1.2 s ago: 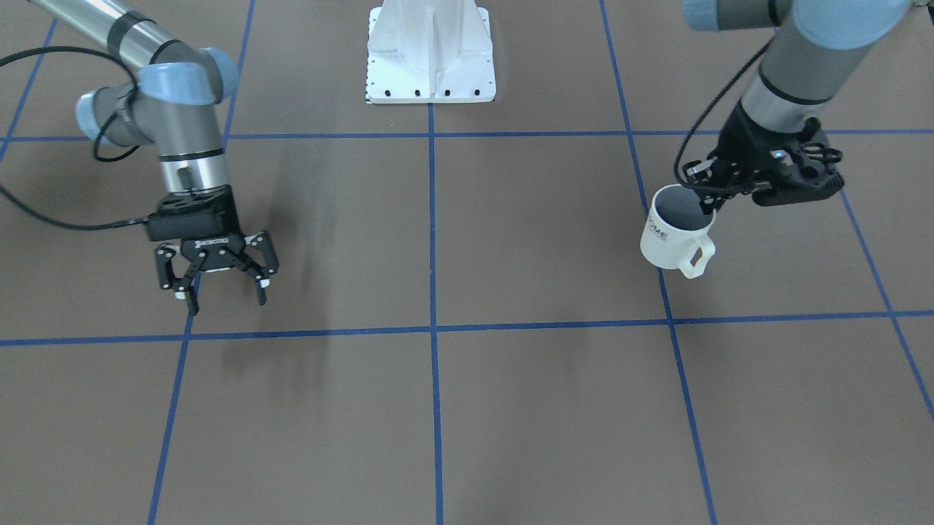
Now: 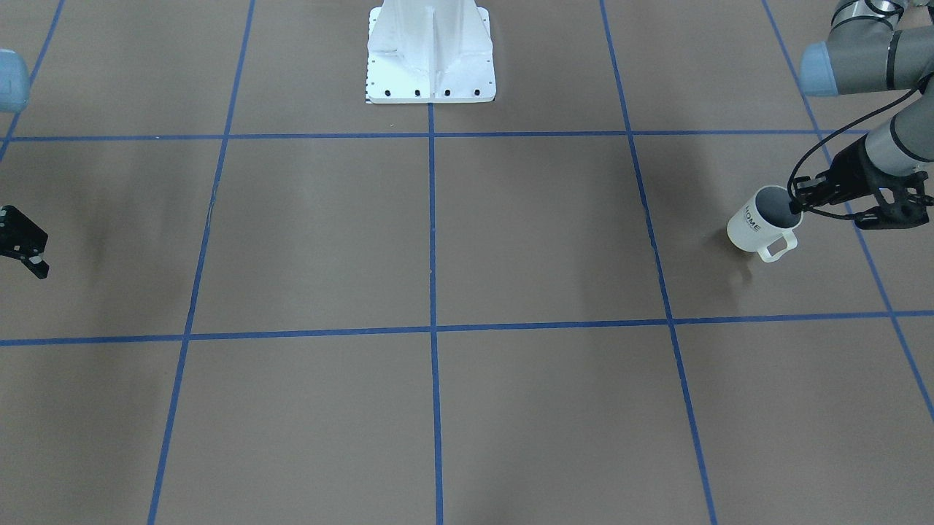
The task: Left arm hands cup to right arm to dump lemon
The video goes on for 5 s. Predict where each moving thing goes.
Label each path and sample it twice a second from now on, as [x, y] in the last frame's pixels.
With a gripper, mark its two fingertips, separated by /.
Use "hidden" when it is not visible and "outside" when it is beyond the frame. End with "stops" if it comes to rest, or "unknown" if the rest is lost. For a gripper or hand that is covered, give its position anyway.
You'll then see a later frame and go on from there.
robot's left gripper: [789, 212]/[788, 212] [804, 208]/[782, 208] [876, 213]/[825, 209] [932, 218]/[879, 213] outside/[898, 215] outside/[900, 216] outside/[908, 211] outside/[930, 200] outside outside outside/[933, 188]
robot's right gripper: [37, 265]/outside [33, 259]/outside [9, 247]/outside outside outside outside outside outside outside outside outside

